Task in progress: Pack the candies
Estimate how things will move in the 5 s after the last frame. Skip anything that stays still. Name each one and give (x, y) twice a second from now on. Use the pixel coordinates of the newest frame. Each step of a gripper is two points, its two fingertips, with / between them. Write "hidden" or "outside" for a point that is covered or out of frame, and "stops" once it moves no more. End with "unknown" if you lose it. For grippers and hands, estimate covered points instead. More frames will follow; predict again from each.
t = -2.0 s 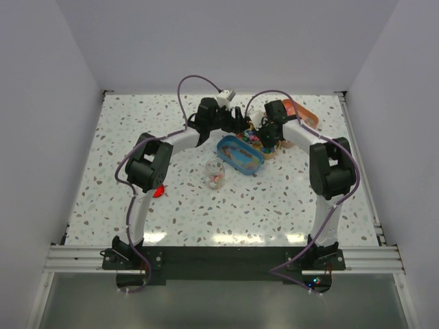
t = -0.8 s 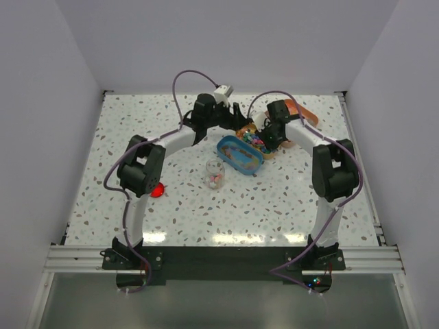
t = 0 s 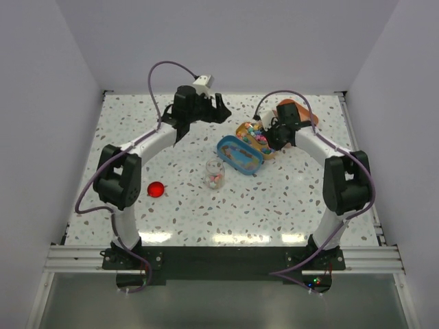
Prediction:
metal scoop: (259, 134) (258, 129) (253, 124) (240, 145) (235, 157) (229, 164) (224, 166) (221, 167) (220, 168) hidden hidden
multicoloured star candies: (255, 132) (253, 127) (247, 121) (235, 144) (230, 156) (224, 165) (219, 171) (215, 176) (215, 176) hidden hidden
robot's left gripper: (216, 110)/(230, 113) (190, 114)/(207, 116) (167, 135)/(186, 138) (152, 137)/(173, 140) (143, 137)/(165, 138) (140, 137)/(162, 138) stops
robot's right gripper: (270, 146)/(271, 144) (267, 141)/(268, 140) (264, 136)/(265, 135) (257, 154)/(258, 153) (256, 168)/(257, 166) (249, 171)/(250, 169) (250, 171)/(250, 169) (250, 170)/(250, 168) (250, 168)/(251, 166) (248, 167)/(248, 165) (247, 166)/(247, 163)

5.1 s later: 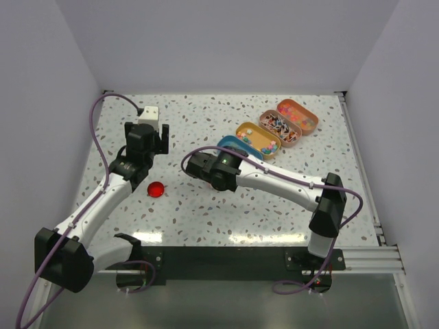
red jar lid: (156, 189) (156, 189) (156, 189) (156, 189) (156, 189) (156, 189) (156, 189) (156, 190) (172, 149) (199, 127) (210, 125)
robot's left gripper: (139, 137)/(162, 138) (138, 137)/(161, 138) (138, 137)/(161, 139) (139, 138)/(162, 140) (148, 144)/(169, 146) (153, 175)/(168, 174) (159, 185)/(165, 184) (163, 187)/(163, 187) (177, 148)/(177, 148) (204, 123)/(204, 123) (210, 123)/(210, 123)
robot's right gripper: (247, 165)/(247, 163) (271, 161)/(273, 159) (303, 178)/(305, 178) (298, 180)/(304, 182) (295, 166)/(310, 170) (269, 170)/(289, 168) (264, 175)/(286, 170) (264, 175)/(286, 170) (245, 166)/(262, 156) (219, 139)/(226, 127) (214, 138)/(216, 123)

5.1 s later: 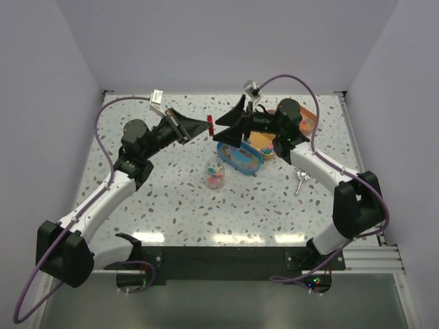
red jar lid: (211, 125) (213, 127) (215, 129) (214, 130) (214, 130) (215, 130) (215, 130) (215, 132) (216, 134) (217, 137) (216, 144)
robot's left gripper: (211, 124)/(211, 124) (212, 125)/(212, 125) (215, 128)/(215, 128) (215, 128)/(215, 128) (215, 128)/(215, 128) (215, 129)/(215, 129) (216, 129)/(216, 129) (215, 130)/(215, 130) (215, 134)/(215, 134) (209, 136)/(212, 134) (169, 139)/(188, 138)
robot's right gripper: (213, 137)/(215, 122) (213, 138)/(212, 122) (216, 136)/(215, 120) (216, 137)/(215, 122) (216, 135)/(215, 124) (216, 137)/(215, 123) (216, 138)/(215, 123) (216, 138)/(215, 127) (217, 142)/(217, 131) (218, 144)/(221, 134) (214, 150)/(221, 139)

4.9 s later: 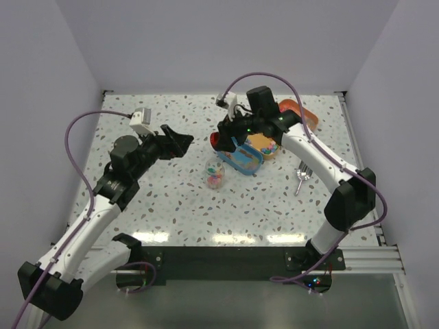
red jar lid: (216, 141) (217, 159) (217, 164) (216, 165) (216, 166) (215, 167) (215, 166) (214, 165) (214, 165) stops
robot's left gripper: (175, 137)/(192, 136) (144, 149)/(169, 150) (127, 157)/(154, 155) (120, 159)/(146, 154) (119, 159)/(146, 154) (120, 159)/(146, 154) (120, 159)/(147, 154) (127, 157)/(153, 154) (136, 156)/(162, 156) (144, 157)/(169, 159) (164, 157)/(187, 161)
robot's right gripper: (216, 148)/(222, 137) (214, 164)/(221, 151) (216, 170)/(222, 155) (213, 170)/(218, 156) (213, 172)/(218, 158) (213, 175)/(219, 157) (213, 178)/(221, 156) (218, 163)/(227, 148) (224, 160)/(228, 157) (222, 163)/(226, 160) (223, 165)/(228, 161)

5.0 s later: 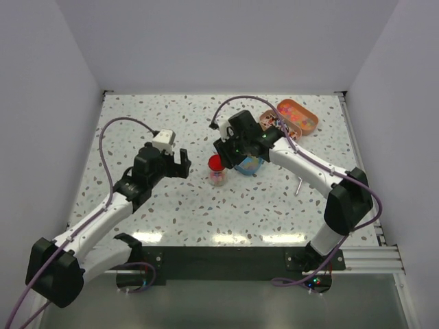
robot's left gripper: (167, 157)/(190, 162) (189, 169)/(208, 180) (203, 163)/(220, 178) (212, 161)/(225, 174) stops
robot's right gripper: (222, 164)/(228, 159) (227, 153)/(237, 143) (222, 157)/(230, 144) (221, 160)/(226, 149) (220, 155)/(223, 151) (222, 157)/(224, 155) (227, 178)/(228, 177) (226, 151)/(227, 150) (222, 167)/(223, 167) (220, 154)/(221, 153) (214, 155)/(214, 154)

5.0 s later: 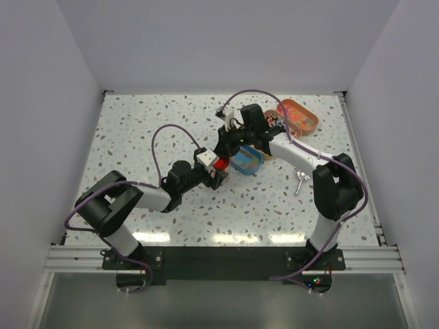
robot's right gripper: (214, 155)/(214, 154) (215, 154)/(216, 153) (215, 147)/(215, 147) (218, 157)/(218, 157) (221, 153)/(227, 148) (226, 154)/(226, 154) (229, 176)/(235, 170) (233, 165)/(234, 147) (230, 170)/(226, 152) (227, 172)/(223, 156) (226, 170)/(223, 158)

